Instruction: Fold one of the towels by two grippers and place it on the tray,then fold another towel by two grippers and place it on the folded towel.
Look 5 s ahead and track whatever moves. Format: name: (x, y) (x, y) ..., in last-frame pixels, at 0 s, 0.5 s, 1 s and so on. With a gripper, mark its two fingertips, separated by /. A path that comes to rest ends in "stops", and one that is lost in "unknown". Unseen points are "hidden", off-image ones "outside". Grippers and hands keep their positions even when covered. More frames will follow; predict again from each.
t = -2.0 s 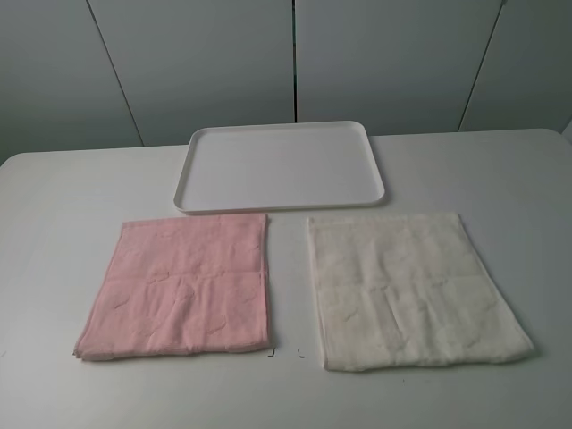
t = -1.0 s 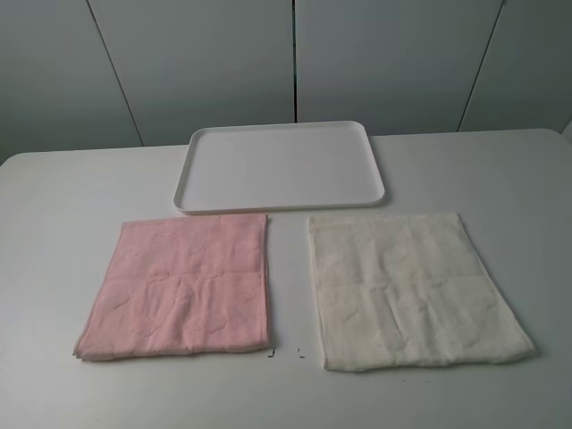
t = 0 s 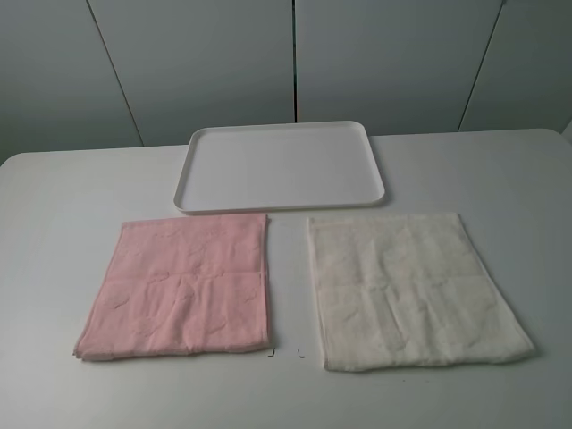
left gripper: outside outside outside outside (29, 210)/(15, 181) (151, 240)/(125, 200) (282, 300)/(256, 240) (327, 342)/(316, 289) (338, 358)/(329, 306) (346, 373)/(339, 322) (341, 376)/(336, 328)

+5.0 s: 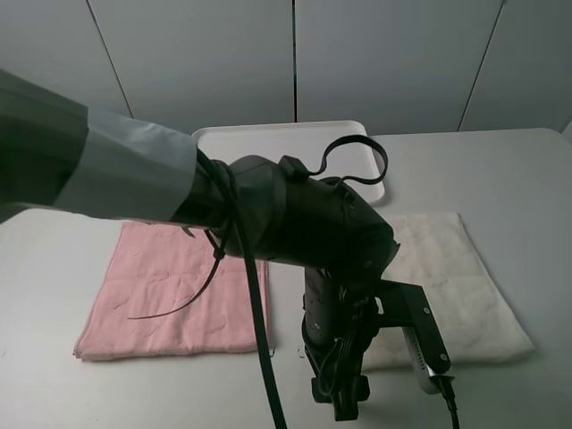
left gripper: (341, 376)/(336, 328) (341, 375)/(337, 327) (342, 375)/(337, 327) (341, 375)/(336, 327) (340, 375)/(335, 327) (340, 375)/(335, 327) (339, 375)/(335, 327) (338, 375)/(334, 329) (337, 369)/(334, 332) (337, 357)/(335, 336) (336, 346)/(335, 339)
right gripper: outside outside (558, 379)/(569, 331) (548, 404)/(558, 353) (537, 403)/(545, 351) (527, 397)/(533, 347) (518, 382)/(523, 335) (508, 362)/(508, 333) (501, 345)/(497, 336) (499, 341)/(496, 332) (497, 336)/(495, 328)

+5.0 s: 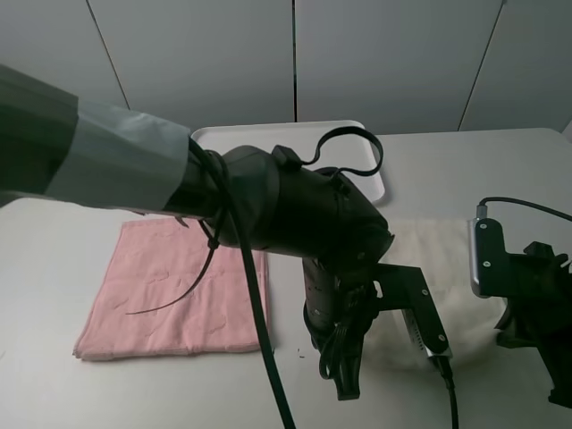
cream towel: (412, 294) (410, 277) (413, 251) (410, 235) (406, 233) (406, 236) (407, 235) stops
left gripper: (336, 345)/(335, 340) (350, 286)/(348, 280) (341, 228)/(339, 223) (334, 212)/(332, 208) (325, 211)/(320, 204) (321, 220)/(300, 200) (324, 231)/(282, 213) (323, 242)/(279, 226) (322, 253)/(276, 240) (326, 258)/(281, 246) (328, 251)/(282, 240)
right gripper: (497, 336)/(495, 328) (491, 289)/(490, 282) (489, 255)/(486, 249) (469, 226)/(467, 219) (446, 213)/(441, 205) (465, 212)/(436, 198) (531, 210)/(460, 214) (521, 214)/(453, 217) (512, 218)/(446, 220) (507, 222)/(443, 224) (502, 231)/(439, 233)

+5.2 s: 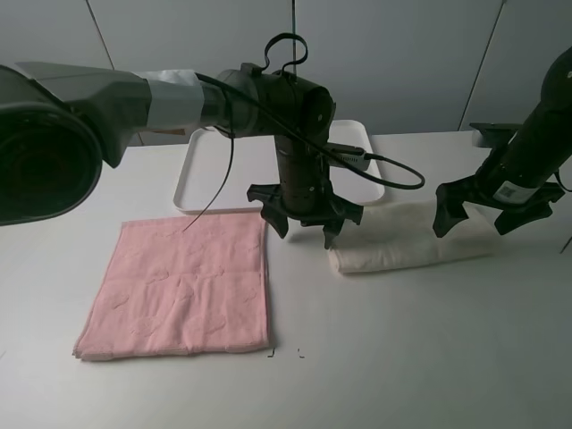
cream towel: (411, 236) (411, 236) (410, 236) (409, 236) (409, 236) (408, 236) (406, 236) (404, 235) (398, 233) (375, 232) (358, 233)
left gripper: (328, 248)/(282, 238) (330, 250)/(284, 239) (333, 242)/(288, 232) (332, 247)/(288, 236) (330, 248)/(285, 237) (328, 249)/(284, 237) (329, 249)/(285, 238) (328, 249)/(285, 238) (328, 249)/(283, 239) (320, 248)/(274, 239) (314, 245)/(269, 239)
right gripper: (500, 234)/(438, 237) (499, 237)/(437, 239) (499, 237)/(437, 239) (501, 237)/(438, 239) (502, 224)/(442, 223) (498, 231)/(441, 232) (471, 231)/(451, 235) (463, 223)/(452, 228) (451, 208)/(440, 213) (403, 205)/(393, 209) (373, 210)/(364, 211)

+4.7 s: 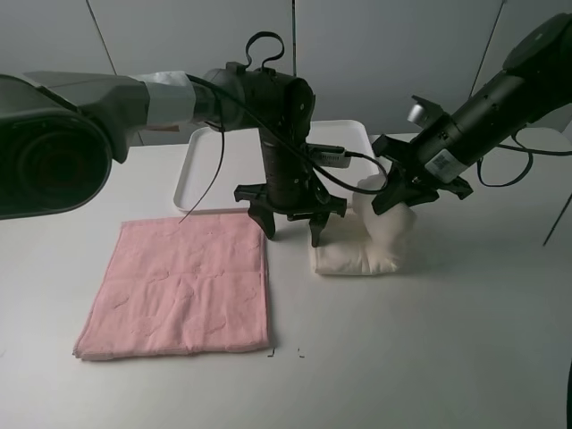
cream towel: (366, 232) (354, 233) (349, 237) (347, 238) (344, 236) (341, 235) (338, 235) (335, 234) (336, 235) (331, 236) (320, 204)
left gripper: (316, 247)/(270, 239) (313, 245)/(269, 239) (312, 245)/(268, 239) (307, 228)/(263, 225) (318, 178)/(275, 180) (323, 159)/(280, 161) (321, 160)/(279, 160) (319, 161)/(277, 160) (317, 160)/(275, 158) (296, 164)/(255, 158) (233, 182)/(192, 175)
right gripper: (385, 208)/(375, 213) (367, 211)/(358, 211) (356, 224)/(347, 223) (352, 234)/(343, 233) (341, 228)/(330, 225) (348, 228)/(332, 219) (367, 234)/(344, 218) (386, 241)/(356, 217) (371, 239)/(354, 229) (358, 238)/(348, 235) (343, 197)/(333, 194)

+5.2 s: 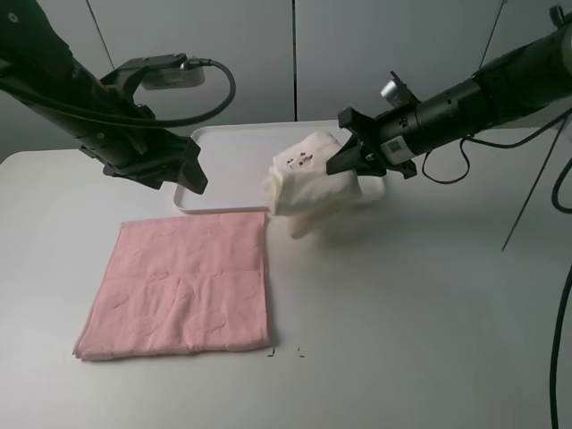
cream towel: (315, 183) (267, 102) (249, 137) (271, 160) (274, 160) (274, 161) (274, 161) hidden hidden hidden hidden
left gripper: (201, 192)/(161, 186) (203, 187)/(163, 180) (204, 186)/(164, 180) (202, 191)/(164, 184) (160, 207)/(133, 183) (83, 246)/(75, 205) (50, 319)/(55, 272) (63, 357)/(67, 311) (76, 369)/(79, 324) (84, 381)/(85, 335) (83, 381)/(86, 336)
right gripper: (336, 172)/(326, 169) (289, 92)/(280, 89) (268, 125)/(259, 122) (296, 141)/(274, 137) (330, 132)/(283, 137) (320, 174)/(286, 191) (286, 263)/(274, 253) (269, 321)/(262, 282) (259, 349)/(255, 307) (255, 362)/(251, 319) (257, 368)/(254, 325)

